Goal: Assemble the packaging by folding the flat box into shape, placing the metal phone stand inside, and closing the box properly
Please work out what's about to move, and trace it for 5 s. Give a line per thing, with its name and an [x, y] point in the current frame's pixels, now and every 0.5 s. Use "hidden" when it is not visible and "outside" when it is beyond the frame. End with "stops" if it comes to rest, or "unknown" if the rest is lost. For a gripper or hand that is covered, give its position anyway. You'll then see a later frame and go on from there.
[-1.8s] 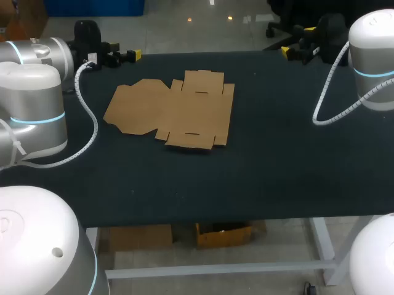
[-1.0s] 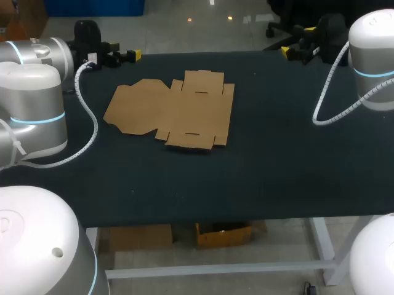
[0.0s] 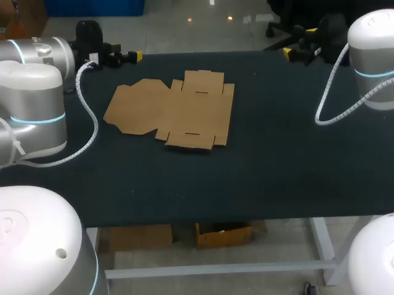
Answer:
robot's left gripper: [127, 50] [119, 49] [111, 56] [112, 61] [112, 62] [113, 66] [108, 74] [107, 78] [107, 77] [107, 79] [111, 79]
robot's right gripper: [300, 42] [305, 46] [309, 53] [310, 58] [309, 57] [307, 61] [308, 66] [300, 65] [291, 72] [284, 68] [268, 61]

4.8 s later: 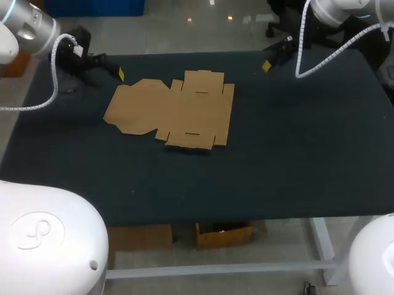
robot's left gripper: [109, 79] [110, 81] [108, 81] [107, 83] [105, 84] [104, 85] [102, 88] [103, 89] [105, 89] stops
robot's right gripper: [275, 64] [261, 60] [249, 61] [236, 65] [231, 70] [223, 75] [220, 76] [221, 77] [223, 76] [231, 78] [230, 76]

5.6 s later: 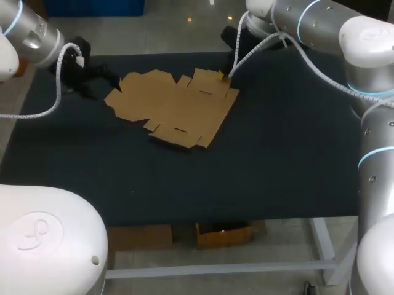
flat brown cardboard box: [174, 104] [175, 104] [179, 108] [182, 112] [184, 116] [184, 116] [184, 116] [184, 116] [183, 117] [190, 120] [196, 125]
robot's left gripper: [106, 90] [108, 91] [108, 91] [106, 91] [105, 92] [105, 92] [105, 92] [104, 95] [103, 101] [105, 106] [107, 109]
robot's right gripper: [224, 75] [228, 76] [236, 80] [242, 87] [243, 88] [246, 87] [234, 83] [228, 87] [230, 94] [239, 97] [246, 104]

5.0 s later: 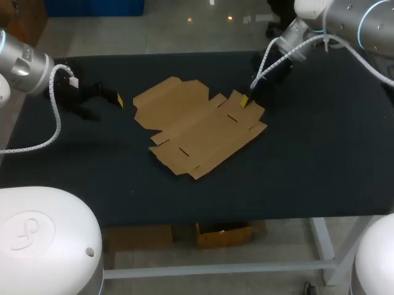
robot's left gripper: [107, 109] [108, 110] [109, 110] [109, 111] [109, 109] [118, 114] [118, 116] [118, 118] [117, 120] [118, 122] [118, 123]
robot's right gripper: [246, 104] [249, 107] [254, 105] [252, 101] [251, 99] [247, 100] [246, 105] [243, 109] [247, 110] [251, 117] [256, 122]

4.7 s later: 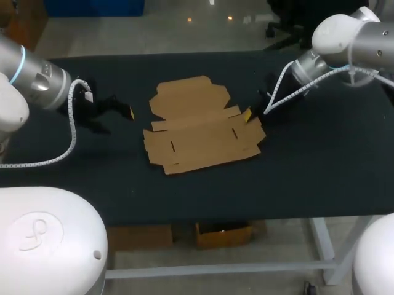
flat brown cardboard box: [199, 126] [199, 126] [199, 126] [199, 126] [199, 126] [198, 127] [201, 133] [204, 139] [206, 140] [209, 144] [209, 146]
robot's right gripper: [251, 120] [260, 120] [259, 107] [253, 108] [253, 114] [251, 119] [259, 127] [262, 137] [263, 140] [268, 144] [268, 147]

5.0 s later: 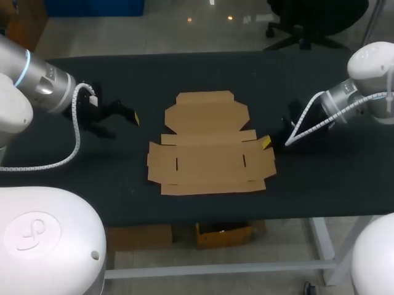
robot's left gripper: [123, 126] [123, 127] [123, 127] [121, 121] [118, 115] [121, 119] [122, 119] [124, 120] [135, 118] [139, 124] [142, 128]
robot's right gripper: [268, 147] [268, 147] [269, 148] [280, 137] [289, 118] [281, 110] [278, 113] [276, 119] [278, 129] [278, 132] [273, 131]

